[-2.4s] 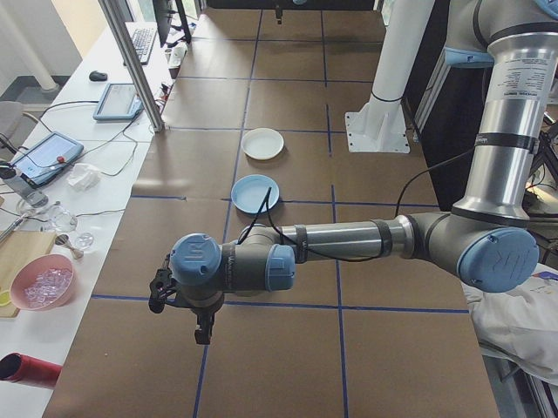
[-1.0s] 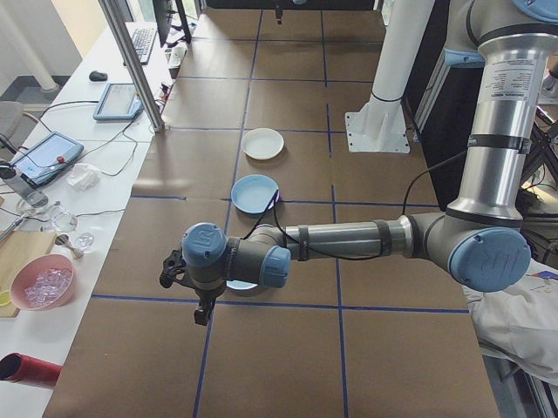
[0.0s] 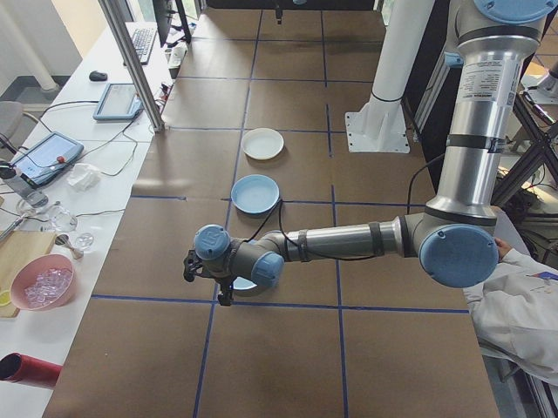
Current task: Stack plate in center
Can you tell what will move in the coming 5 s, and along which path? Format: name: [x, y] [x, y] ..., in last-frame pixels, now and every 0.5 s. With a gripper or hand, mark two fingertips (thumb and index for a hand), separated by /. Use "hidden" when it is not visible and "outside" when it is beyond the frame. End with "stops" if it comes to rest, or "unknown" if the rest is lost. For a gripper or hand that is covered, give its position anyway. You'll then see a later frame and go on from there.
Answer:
light blue plate: [245, 265] [245, 263] [245, 262] [243, 259] [242, 255] [241, 243] [244, 214] [247, 203] [251, 198] [255, 192] [255, 192]
left gripper: [224, 306]/[227, 300] [230, 311]/[233, 306] [234, 314]/[239, 311] [231, 306]/[235, 303] [227, 298]/[231, 296] [226, 281]/[229, 278] [227, 247]/[231, 245] [230, 230]/[234, 228] [234, 220]/[237, 216] [237, 209]/[241, 205] [234, 194]/[237, 191]

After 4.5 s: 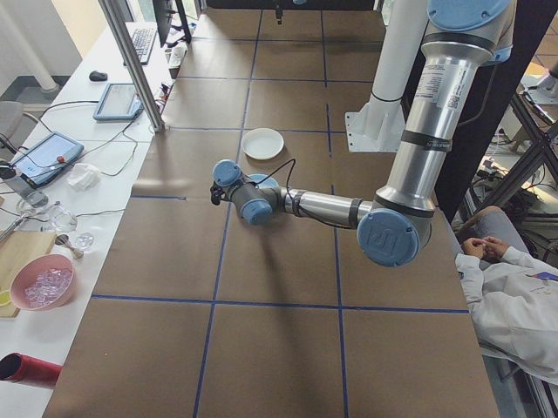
cream white plate: [262, 143] [262, 143] [262, 143] [262, 143] [262, 143] [262, 143] [262, 143] [258, 140] [253, 156] [253, 172] [253, 182]
left gripper: [237, 209]/[241, 206] [234, 195]/[237, 191] [240, 178]/[244, 174] [247, 160]/[251, 157] [250, 155]/[253, 152] [250, 155]/[253, 152] [250, 154]/[253, 152] [244, 152]/[246, 150] [240, 171]/[242, 169] [238, 190]/[241, 188] [238, 200]/[241, 198]
hand on the right: [485, 239]/[480, 243] [486, 238]/[481, 243] [487, 237]/[483, 243] [489, 237]/[484, 243] outside outside outside [500, 249]/[496, 256] [491, 260]/[487, 267] [478, 249]/[474, 256] [471, 241]/[466, 247]

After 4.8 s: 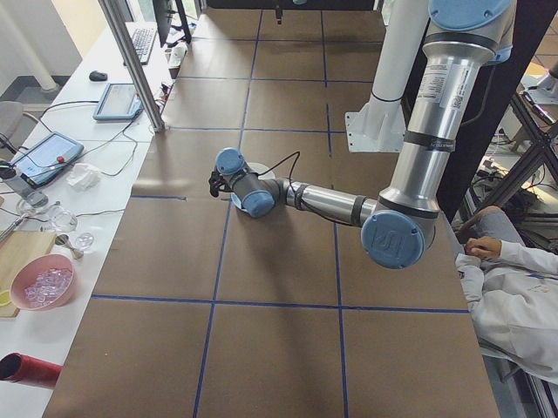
left gripper: [238, 199]/[241, 198] [238, 201]/[241, 199] [239, 204]/[242, 201] [239, 206]/[242, 202] [234, 228]/[238, 225] [229, 251]/[233, 247] [220, 282]/[224, 277] [209, 318]/[212, 313] [210, 335]/[213, 329] [218, 342]/[220, 335] [224, 347]/[226, 339]
hand on the right: [471, 241]/[466, 248] [471, 240]/[466, 246] [471, 239]/[465, 244] [471, 239]/[465, 242] [473, 237]/[467, 241] [475, 236]/[470, 241] outside outside outside outside [542, 233]/[541, 239]

